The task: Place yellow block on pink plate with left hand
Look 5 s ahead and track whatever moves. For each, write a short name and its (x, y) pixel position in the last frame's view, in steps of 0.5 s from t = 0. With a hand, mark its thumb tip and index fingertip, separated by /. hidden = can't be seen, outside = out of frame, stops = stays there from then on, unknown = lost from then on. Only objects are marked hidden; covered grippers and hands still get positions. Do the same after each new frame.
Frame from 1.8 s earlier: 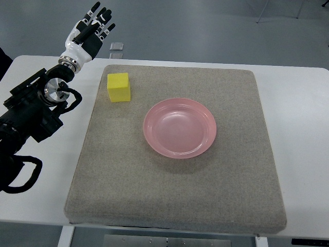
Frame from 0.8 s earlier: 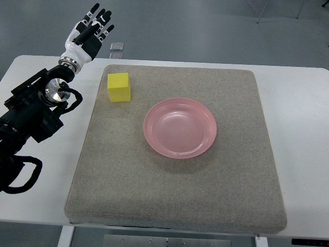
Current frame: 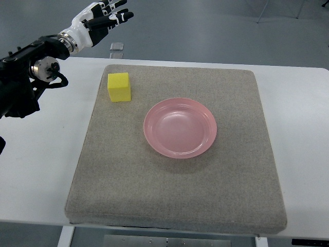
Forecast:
yellow block: (119, 87) (119, 87) (119, 87) (119, 87) (119, 87) (119, 87) (118, 88) (118, 87) (129, 83) (152, 88) (166, 102)
black and white robot hand: (132, 14)/(122, 0) (136, 67)/(141, 36) (123, 79)/(135, 53) (122, 86)/(139, 56) (120, 91)/(139, 63) (117, 96)/(136, 72) (117, 98)/(132, 80) (120, 94)/(130, 82) (131, 90)/(141, 78) (152, 95)/(164, 84) (165, 111)/(179, 101)

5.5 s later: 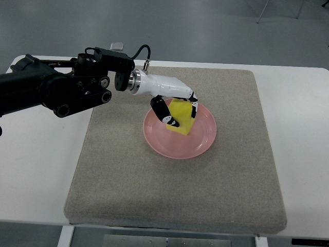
yellow block: (181, 117) (180, 119) (179, 121) stops
black and white robot hand: (178, 126)/(193, 117) (175, 127)/(195, 116) (172, 128)/(197, 115) (168, 129)/(199, 113) (142, 110)/(168, 91) (116, 91)/(137, 68) (118, 75)/(130, 42) (119, 56)/(113, 21) (113, 40)/(99, 12) (107, 24)/(92, 5) (104, 18)/(89, 3)

